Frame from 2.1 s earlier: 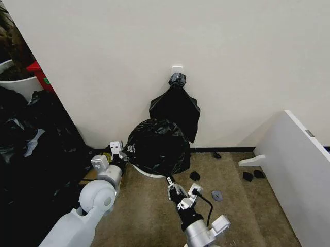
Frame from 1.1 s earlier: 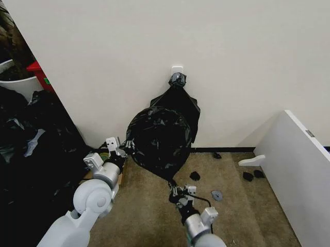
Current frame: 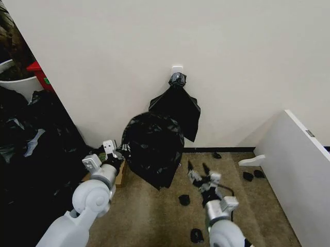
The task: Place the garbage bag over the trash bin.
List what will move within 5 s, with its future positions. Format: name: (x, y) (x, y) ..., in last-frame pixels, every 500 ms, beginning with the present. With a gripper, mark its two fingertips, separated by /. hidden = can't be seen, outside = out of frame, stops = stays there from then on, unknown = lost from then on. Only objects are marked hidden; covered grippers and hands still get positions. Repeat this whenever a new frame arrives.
black garbage bag: (153, 149) (161, 154) (167, 158) (171, 162) (174, 165) (174, 166) (176, 167) (175, 168) (172, 165) (177, 169) (179, 171)
white trash bin: (155, 148) (162, 151) (167, 153) (171, 156) (174, 160) (173, 162) (175, 162) (174, 163) (172, 162) (176, 164) (178, 164)
robot's left gripper: (129, 140)/(130, 140) (138, 145)/(138, 145) (143, 144)/(143, 144) (150, 149)/(150, 149) (152, 152)/(152, 152) (150, 153)/(150, 153) (154, 152)/(154, 152) (152, 153)/(153, 153) (150, 149)/(150, 149) (155, 150)/(156, 150) (154, 150)/(155, 150)
robot's right gripper: (204, 162)/(191, 159) (191, 150)/(177, 153) (178, 152)/(176, 152) (172, 150)/(172, 150) (179, 143)/(179, 143) (173, 144)/(173, 144) (171, 151)/(171, 152) (180, 146)/(179, 146) (168, 165)/(168, 165) (175, 162)/(175, 162) (172, 156)/(172, 156)

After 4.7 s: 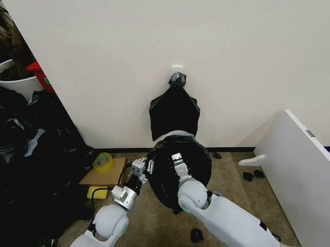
robot's left gripper: (155, 150)/(156, 150) (155, 150)/(155, 150) (155, 149)/(155, 149) (152, 150)/(152, 150) (152, 150)/(153, 150) (148, 151)/(149, 151) (151, 151)/(151, 152) (151, 153)/(151, 153) (152, 152)/(152, 153) stops
robot's right gripper: (176, 157)/(176, 157) (173, 169)/(173, 169) (179, 158)/(179, 158) (177, 150)/(177, 150) (174, 155)/(174, 155) (166, 162)/(165, 162) (176, 152)/(176, 152) (179, 148)/(179, 148) (167, 158)/(167, 158) (169, 157)/(169, 157) (171, 157)/(171, 157)

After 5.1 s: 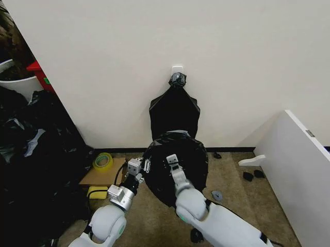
black garbage bag: (175, 169) (169, 171) (167, 175) (167, 181) (168, 182) (166, 176) (158, 162) (152, 150) (149, 145) stops
white trash bin: (175, 164) (170, 164) (168, 167) (169, 170) (170, 171) (168, 168) (159, 158) (156, 150) (158, 147) (155, 145) (154, 144)
robot's left gripper: (152, 150)/(152, 150) (145, 149)/(145, 149) (144, 147)/(144, 147) (149, 154)/(150, 154) (152, 155)/(153, 156) (148, 152)/(149, 152) (136, 152)/(136, 152) (131, 155)/(131, 155) (132, 155)/(132, 155) (130, 154)/(130, 153) (129, 152)/(129, 152)
robot's right gripper: (169, 153)/(169, 153) (163, 143)/(154, 150) (189, 116)/(171, 136) (192, 126)/(180, 147) (195, 123)/(182, 141) (214, 106)/(195, 116) (271, 78)/(249, 78) (221, 121)/(205, 121) (191, 135)/(179, 140) (183, 143)/(174, 147) (176, 153)/(175, 154)

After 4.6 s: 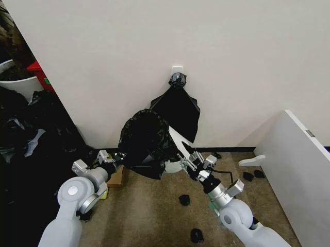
black garbage bag: (147, 144) (148, 144) (149, 142) (150, 140) (151, 138) (152, 139) (152, 139) (152, 139) (153, 140) (154, 149) (157, 171)
white trash bin: (155, 145) (154, 144) (155, 142) (156, 140) (157, 138) (157, 138) (157, 139) (157, 139) (156, 139) (156, 147) (158, 167)
robot's left gripper: (129, 153)/(129, 153) (128, 152)/(129, 152) (130, 152)/(130, 152) (131, 149)/(131, 149) (131, 148)/(131, 148) (132, 148)/(132, 148) (132, 149)/(132, 149) (135, 149)/(135, 149) (132, 148)/(132, 148) (133, 155)/(133, 155) (133, 168)/(133, 168)
robot's right gripper: (183, 143)/(175, 147) (175, 155)/(175, 155) (179, 151)/(179, 151) (181, 156)/(179, 159) (175, 167)/(169, 182) (167, 166)/(159, 180) (162, 171)/(161, 174) (169, 163)/(169, 164) (174, 165)/(173, 166) (211, 145)/(208, 160) (271, 84)/(249, 90)

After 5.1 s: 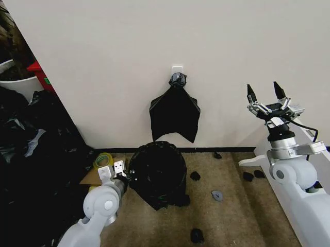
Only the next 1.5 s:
black garbage bag: (158, 175) (161, 186) (156, 186) (156, 186)
white trash bin: (158, 171) (160, 184) (158, 182) (157, 182)
robot's left gripper: (134, 170)/(134, 169) (137, 178)/(139, 177) (126, 172)/(139, 168) (116, 174)/(137, 168)
robot's right gripper: (273, 83)/(251, 87) (268, 88)/(244, 91) (262, 96)/(238, 99) (268, 93)/(242, 94)

